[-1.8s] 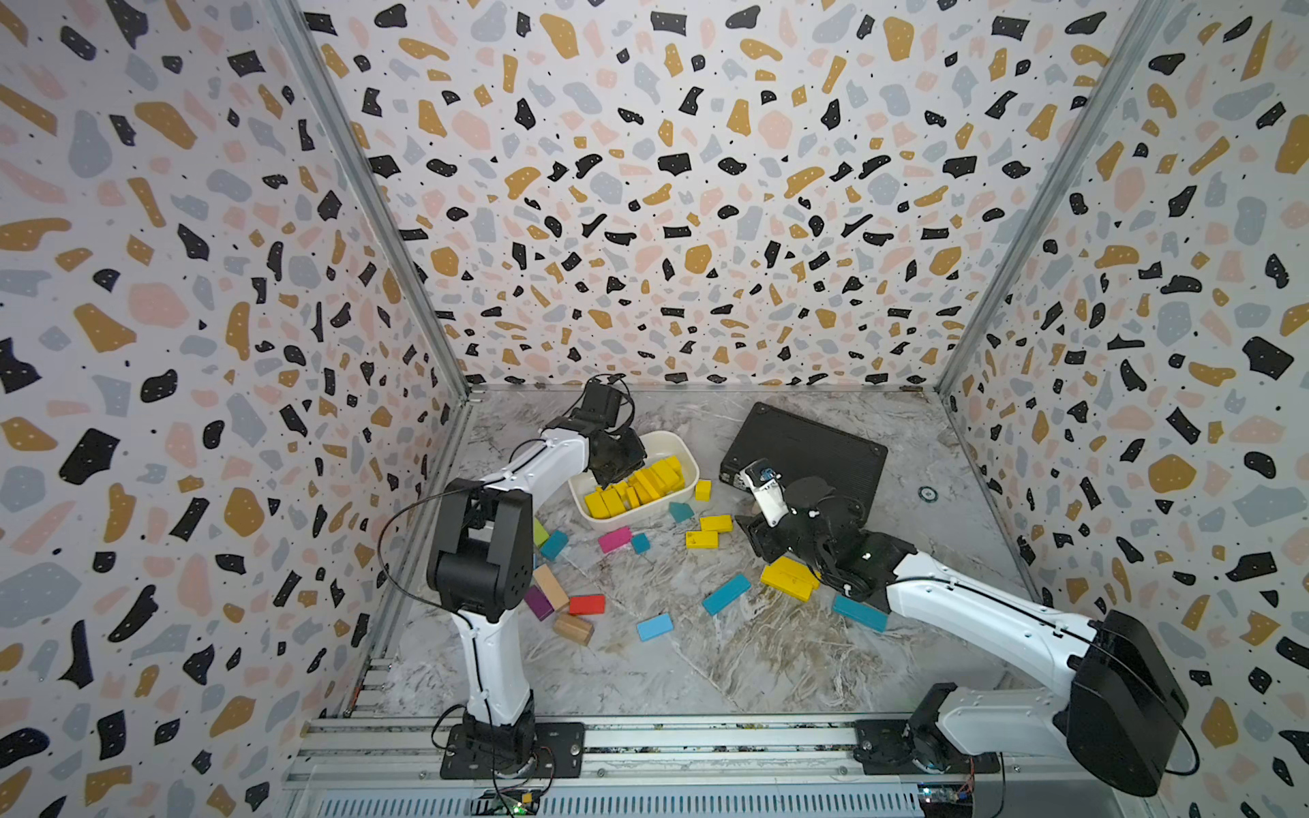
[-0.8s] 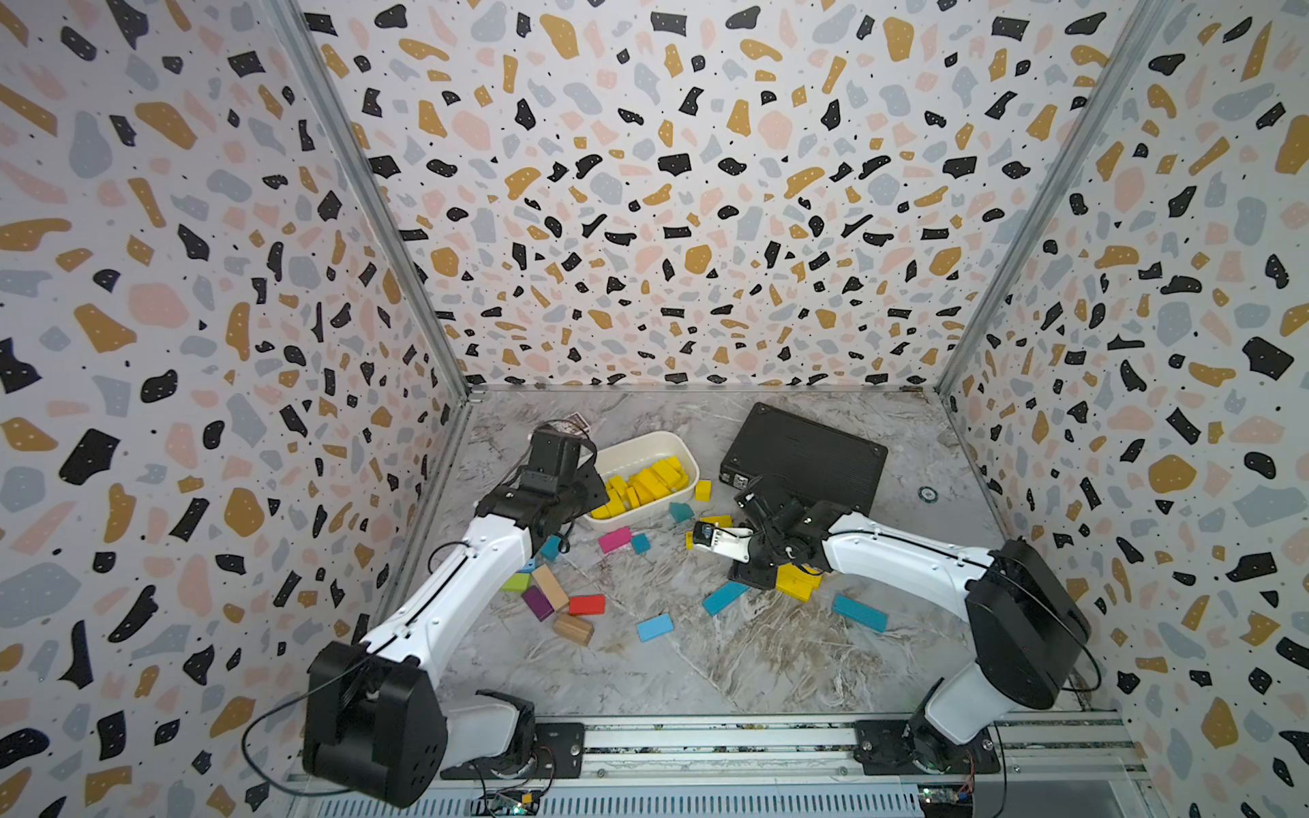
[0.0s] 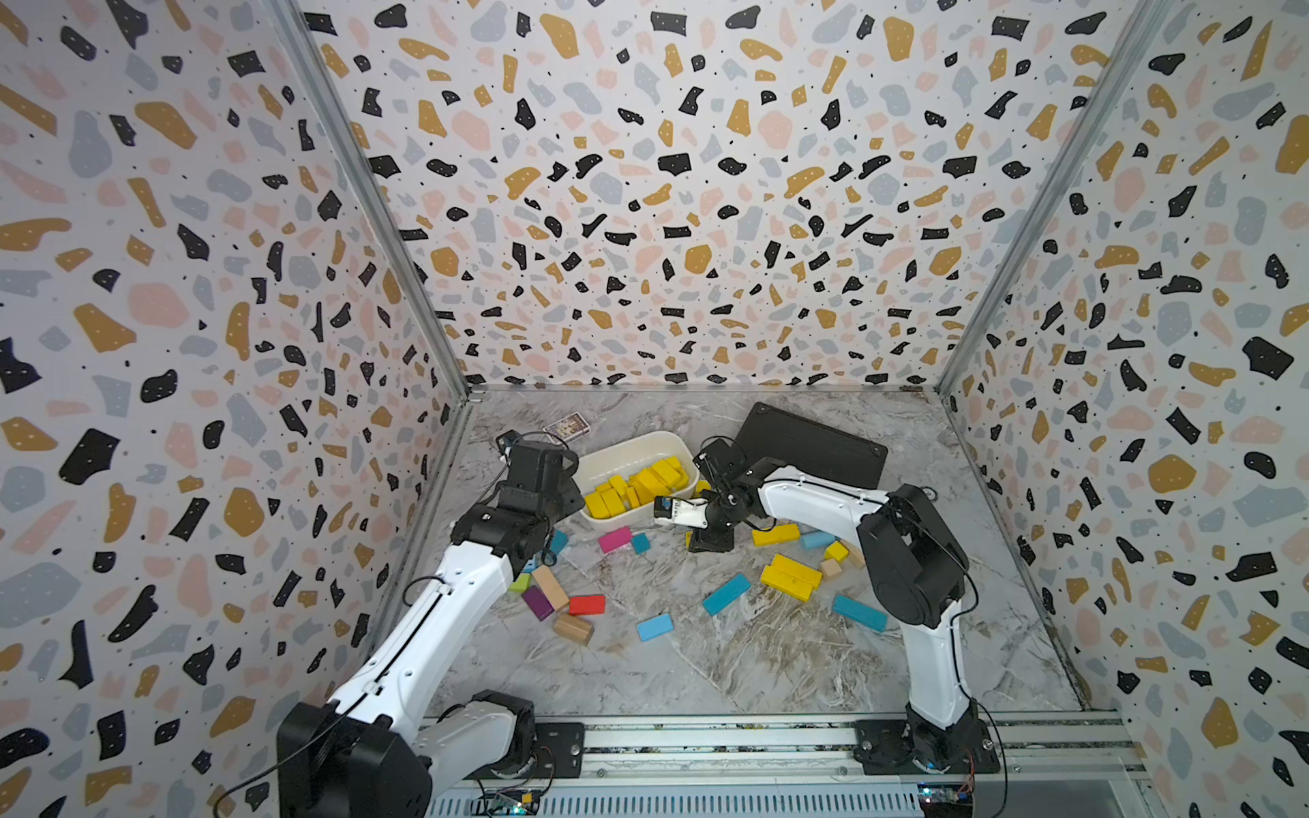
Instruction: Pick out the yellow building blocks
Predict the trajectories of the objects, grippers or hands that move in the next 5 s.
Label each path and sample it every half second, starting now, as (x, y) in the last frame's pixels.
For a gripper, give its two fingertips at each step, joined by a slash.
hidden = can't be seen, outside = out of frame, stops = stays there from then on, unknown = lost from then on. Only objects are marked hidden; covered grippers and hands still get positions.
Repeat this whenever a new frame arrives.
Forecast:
short yellow block: (701, 540) (701, 540) (694, 528) (670, 484) (663, 473) stops
right gripper: (695, 552)/(695, 528) (697, 552)/(697, 530) (691, 538)/(690, 520) (672, 495)/(665, 478) (667, 485)/(658, 467) (683, 484)/(670, 462) (742, 537)/(726, 512) (783, 579)/(774, 555) (785, 579)/(792, 560) stops

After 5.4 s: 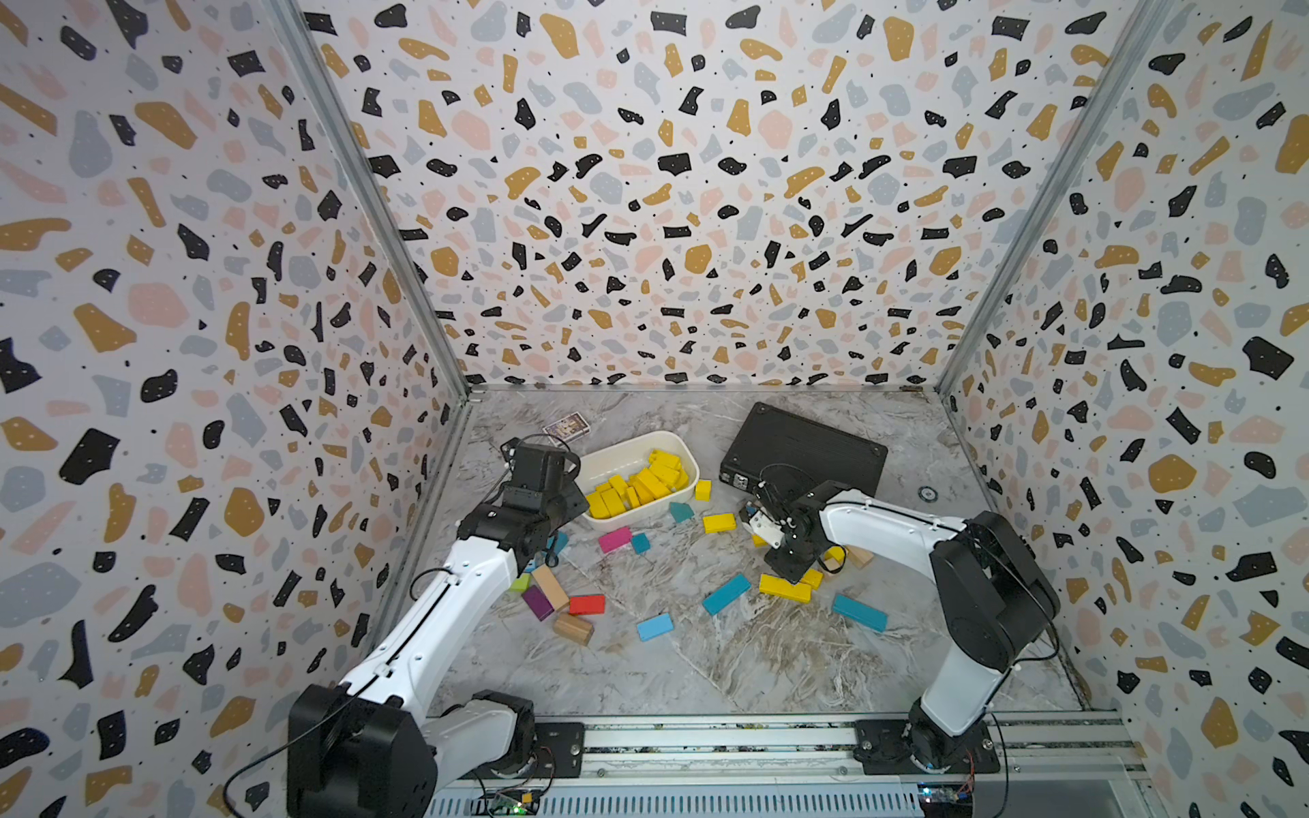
long yellow block: (800, 571) (797, 572) (790, 567) (751, 526) (711, 485) (673, 455) (654, 474) hidden (650, 474) stops
left gripper: (573, 519)/(589, 507) (573, 519)/(589, 507) (573, 519)/(589, 507) (571, 518)/(588, 506) (570, 517)/(586, 504) (569, 515)/(585, 503) (577, 513)/(592, 499) (659, 525)/(678, 509) (737, 566)/(755, 553) (769, 597)/(785, 585) (777, 601)/(792, 585)
right gripper: (792, 577)/(802, 562) (790, 578)/(801, 563) (785, 573)/(794, 559) (747, 533)/(750, 519) (710, 493)/(707, 479) (674, 463)/(665, 449) (663, 485)/(651, 466) (771, 509)/(760, 487) (857, 534)/(848, 511) (877, 545)/(869, 519) (884, 542)/(875, 515)

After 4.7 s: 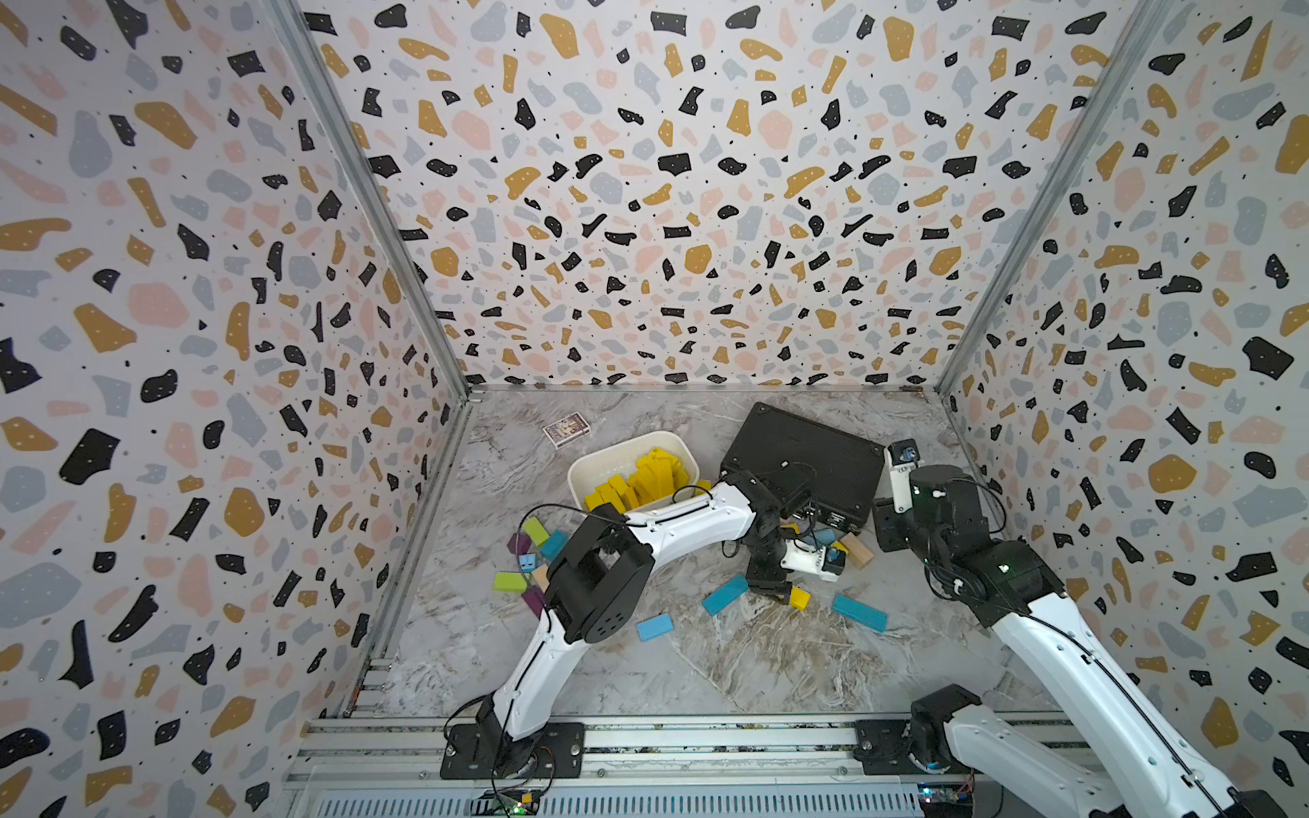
long yellow block: (783, 589) (785, 586) (787, 581) (781, 573) (739, 543) (632, 491) (617, 493) stops
left gripper: (775, 599)/(792, 585) (778, 598)/(792, 582) (778, 592)/(792, 577) (772, 586)/(787, 570) (734, 558)/(752, 546) (624, 499)/(641, 491) (608, 499)/(629, 493) (599, 501)/(627, 492) (578, 504)/(600, 494) (555, 524)/(576, 514) (551, 526)/(572, 516)
right gripper: (881, 546)/(873, 519) (882, 543)/(874, 516) (880, 545)/(872, 518) (882, 546)/(874, 520) (881, 546)/(872, 519) (870, 537)/(860, 511) (865, 536)/(857, 510) (848, 537)/(839, 512) (776, 533)/(763, 513) (723, 532)/(722, 512) (720, 534)/(720, 514)

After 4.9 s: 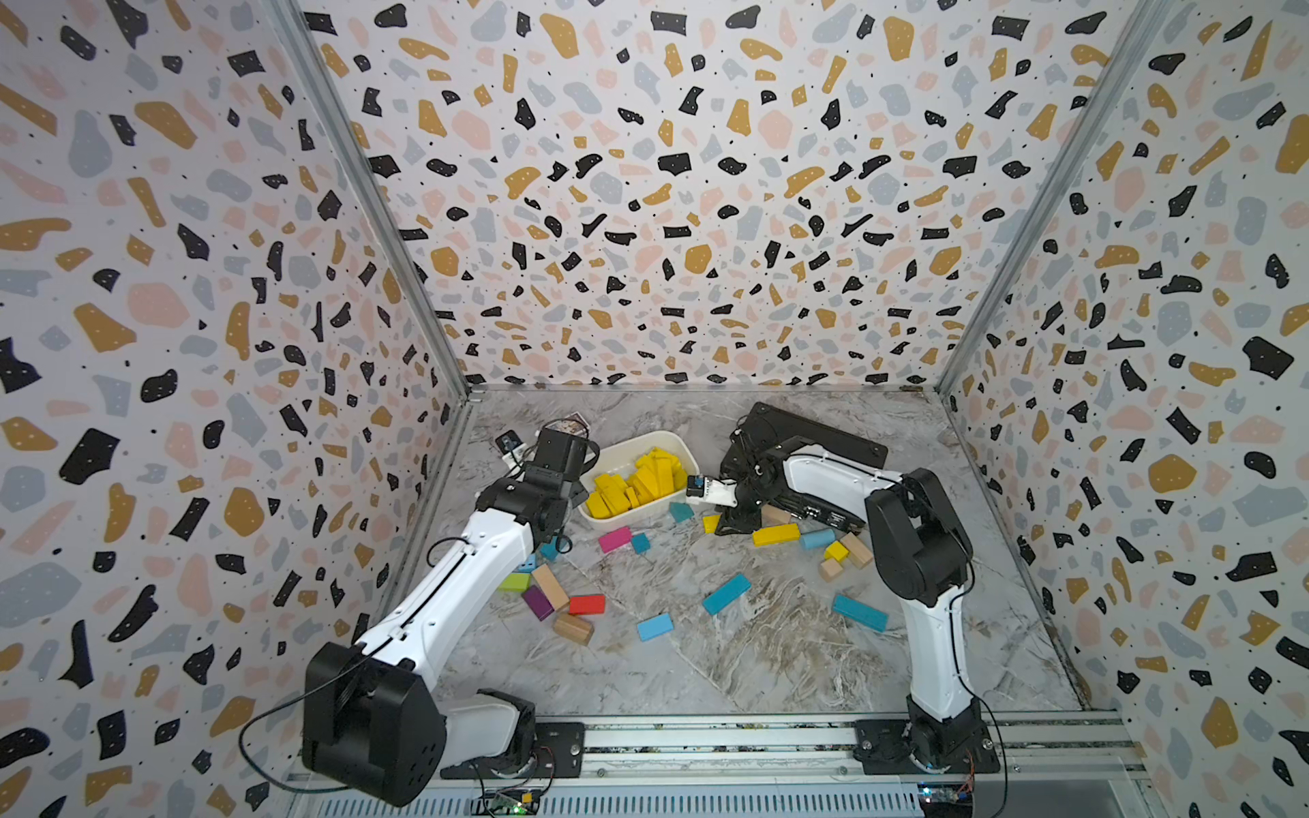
short yellow block: (718, 524) (718, 524) (697, 474) (650, 466) (644, 470) (643, 472) (642, 472) (642, 472) (642, 472) (642, 472) hidden
long yellow block: (775, 534) (775, 534) (775, 534) (775, 534) (775, 534) (775, 534) (775, 534) (775, 534) (773, 536) (720, 500) (688, 483)
left gripper: (552, 526)/(573, 515) (548, 527)/(568, 518) (546, 530)/(567, 521) (540, 536)/(560, 528) (538, 538)/(558, 530) (538, 538)/(558, 530) (544, 530)/(564, 521) (556, 514)/(576, 500) (562, 509)/(581, 495) (635, 498)/(650, 474) (673, 497)/(683, 480)
right gripper: (720, 534)/(720, 513) (720, 534)/(720, 515) (704, 489)/(697, 470) (654, 485)/(646, 466) (652, 491)/(638, 468) (714, 525)/(704, 505) (765, 543)/(763, 522) (771, 548)/(769, 525) (771, 544)/(769, 526) (723, 513)/(727, 495) (691, 493)/(697, 479)

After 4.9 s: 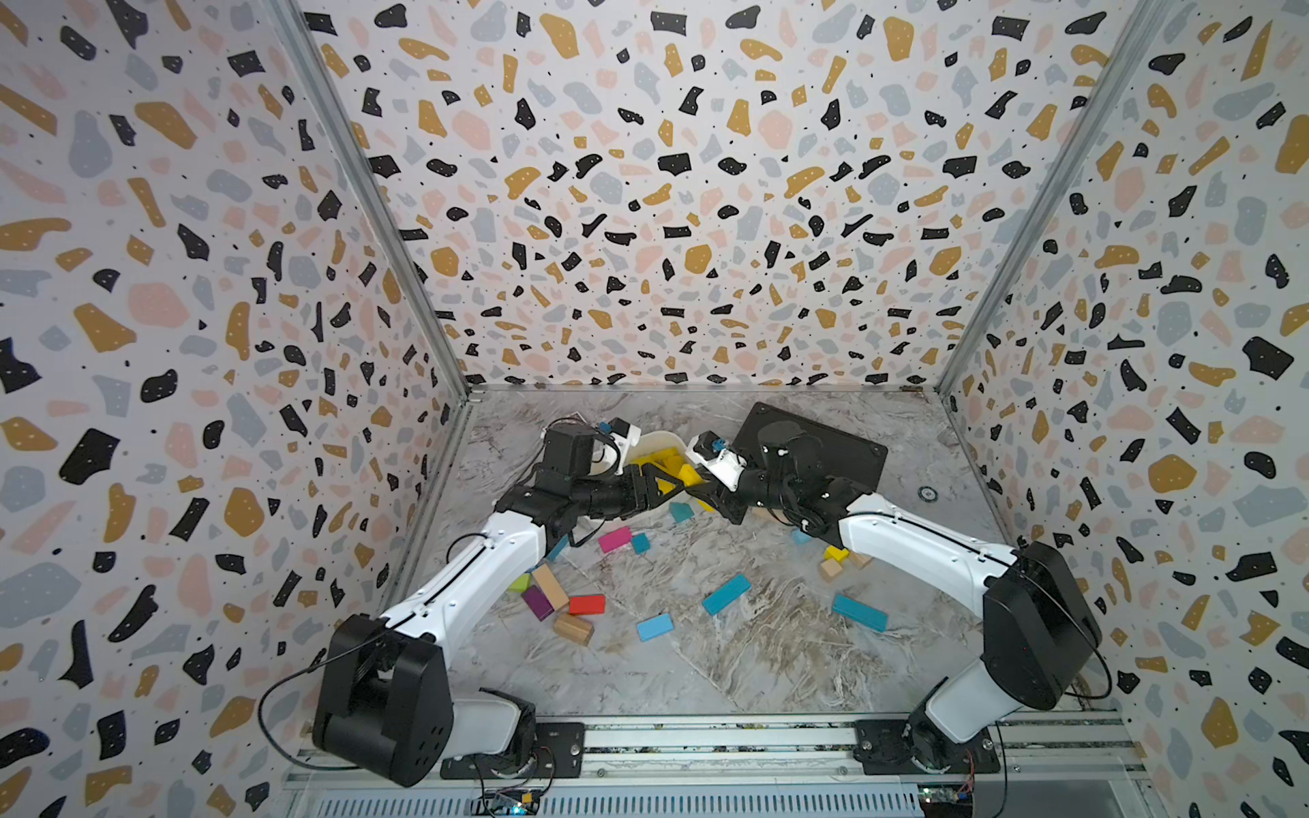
long yellow block: (689, 483) (682, 486) (673, 493) (639, 490) stops
small yellow cube: hidden hidden (701, 491) (701, 491) (701, 491) (701, 491) (701, 491) (701, 491) (701, 491) (703, 481) (677, 481)
left gripper: (673, 497)/(683, 481) (673, 494)/(682, 479) (664, 497)/(673, 481) (629, 493)/(642, 479) (611, 492)/(631, 478) (598, 490)/(619, 474) (581, 493)/(598, 479) (574, 506)/(590, 492) stops
right gripper: (691, 493)/(697, 479) (687, 496)/(695, 479) (689, 504)/(702, 486) (728, 530)/(725, 507) (759, 543)/(742, 517) (743, 526)/(734, 503) (717, 507)/(716, 485) (706, 503)/(706, 482) (704, 502)/(704, 483) (704, 491)/(706, 474) (675, 490)/(679, 473)

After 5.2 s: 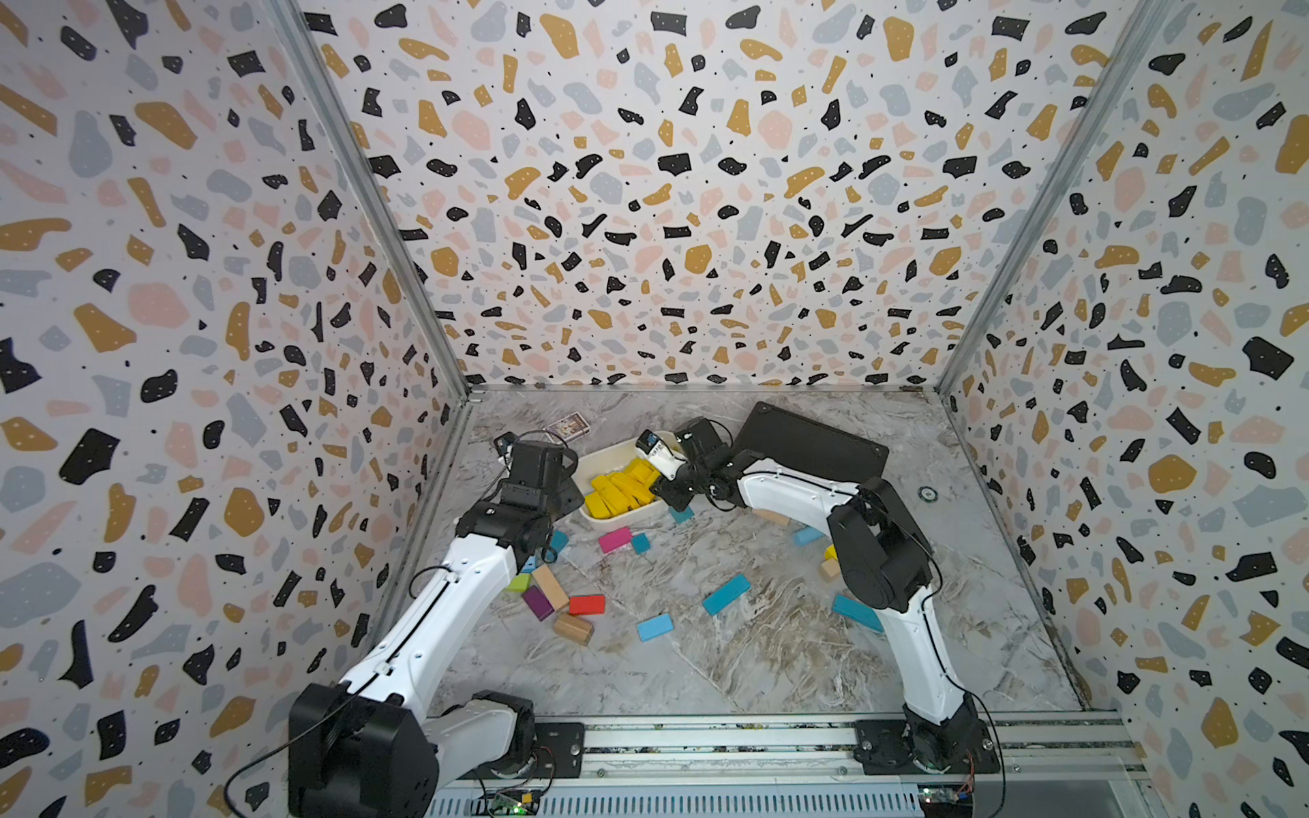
small yellow cube: (837, 552) (837, 552) (837, 552) (837, 552) (837, 552) (831, 552) (776, 527) (709, 496) (653, 473) (647, 485) (650, 487)
right gripper: (657, 493)/(661, 476) (669, 493)/(673, 472) (804, 528)/(791, 509) (841, 560)/(826, 540) (843, 562)/(826, 542) (839, 561)/(825, 544) (783, 536)/(770, 519) (714, 505)/(703, 489) (657, 484)/(646, 467) (661, 497)/(647, 476) (697, 487)/(683, 466)

